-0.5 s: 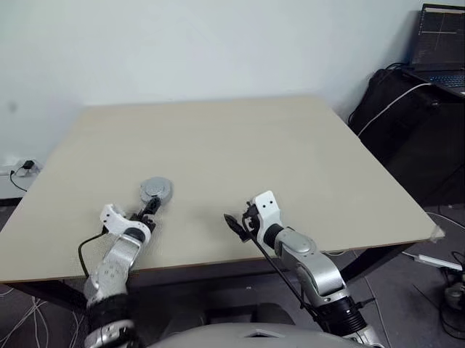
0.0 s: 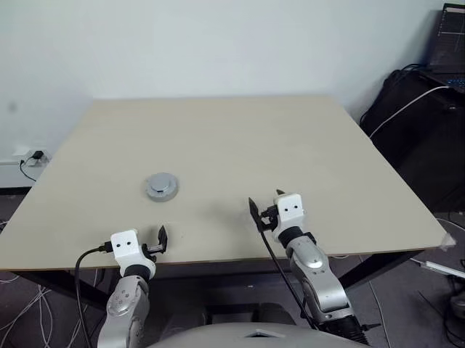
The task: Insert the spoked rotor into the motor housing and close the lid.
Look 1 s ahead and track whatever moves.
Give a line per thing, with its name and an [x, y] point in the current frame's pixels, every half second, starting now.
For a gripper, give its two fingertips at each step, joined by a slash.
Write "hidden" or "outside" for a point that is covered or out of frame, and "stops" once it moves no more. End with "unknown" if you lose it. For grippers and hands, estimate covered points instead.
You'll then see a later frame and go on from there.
left gripper: [124, 233]/[163, 225] [135, 215]/[169, 210] [143, 207]/[175, 204]
right gripper: [248, 197]/[277, 189] [274, 203]/[305, 203] [283, 204]/[313, 207]

